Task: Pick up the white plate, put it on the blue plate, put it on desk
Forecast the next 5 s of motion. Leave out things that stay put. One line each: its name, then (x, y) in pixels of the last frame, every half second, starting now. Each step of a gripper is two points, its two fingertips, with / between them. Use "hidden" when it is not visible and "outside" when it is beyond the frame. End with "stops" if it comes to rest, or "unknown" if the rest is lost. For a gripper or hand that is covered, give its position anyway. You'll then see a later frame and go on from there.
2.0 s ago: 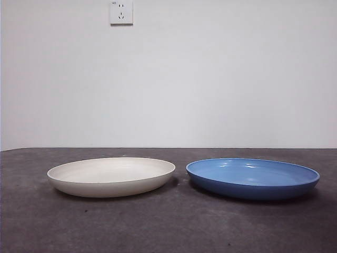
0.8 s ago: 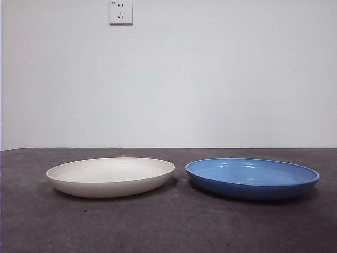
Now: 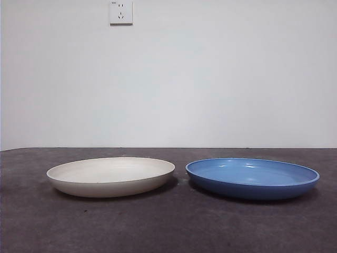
white plate: (111, 177) (111, 177) (111, 177) (111, 177) (111, 177) (111, 177) (111, 177) (111, 177) (111, 177) (116, 177) (117, 165)
left gripper: outside (9, 35)/(4, 40) (15, 35)/(7, 45) (31, 17)/(0, 48) (51, 33)/(14, 64) (78, 88)/(41, 107) (85, 146)/(49, 158) (83, 167)/(49, 176) (74, 170)/(59, 173) (68, 171)/(63, 172) (69, 158)/(64, 158)

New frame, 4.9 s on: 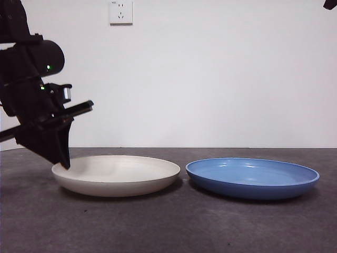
white plate: (116, 176) (120, 125) (164, 108) (212, 111) (238, 150) (247, 164) (251, 164) (251, 168) (251, 171) stops
left gripper: (68, 169)/(64, 169) (72, 117)/(67, 117) (111, 102)/(105, 103) (158, 108)/(153, 109) (180, 141)/(176, 142) (187, 154)/(183, 155) (191, 154)/(186, 155) (199, 152)/(186, 157) (201, 150)/(180, 158) (187, 123)/(165, 132) (148, 44)/(127, 56)

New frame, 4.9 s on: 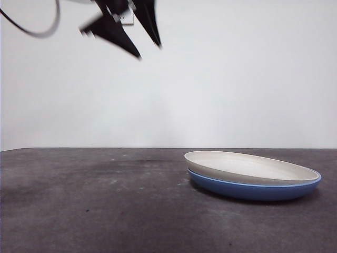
white plate: (251, 171) (251, 171) (251, 171) (251, 171) (251, 171) (251, 171) (251, 171) (251, 171) (251, 172) (248, 164) (228, 151)
blue plate: (254, 180) (254, 180) (254, 180) (254, 180) (254, 180) (254, 180) (254, 180) (254, 180) (254, 181) (252, 171) (232, 158)
left gripper: (161, 47)/(140, 59) (101, 33)/(79, 47) outside outside outside outside outside outside outside outside outside
right gripper: outside outside outside outside (303, 115)/(336, 125) (295, 156)/(328, 165) (297, 176)/(321, 182) (304, 178)/(314, 182) (305, 178)/(312, 181) (299, 156)/(307, 159) (280, 144)/(286, 145)

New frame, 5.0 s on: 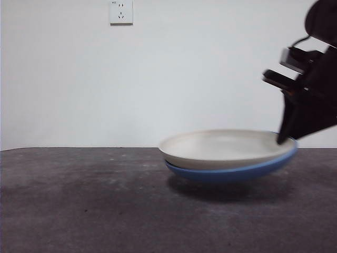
white plate: (227, 150) (195, 151) (175, 157) (173, 169) stops
blue plate: (231, 158) (198, 158) (177, 166) (175, 177) stops
right gripper: (279, 143)/(285, 145) (247, 147)/(253, 149) (226, 158)/(232, 160) (222, 170)/(233, 174) (221, 147)/(242, 156) (233, 97)/(254, 108) (256, 51)/(276, 71) (281, 36)/(300, 64) (283, 40)/(297, 59) (286, 47)/(292, 53) (286, 47)/(291, 52)

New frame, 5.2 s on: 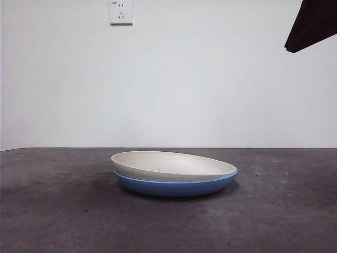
right gripper: (286, 47)/(291, 52) (286, 47)/(291, 52) (286, 47)/(291, 52) (286, 47)/(291, 52) (286, 47)/(291, 52) (286, 47)/(291, 52) (286, 47)/(291, 52) (287, 44)/(292, 49) (293, 27)/(299, 32) outside outside

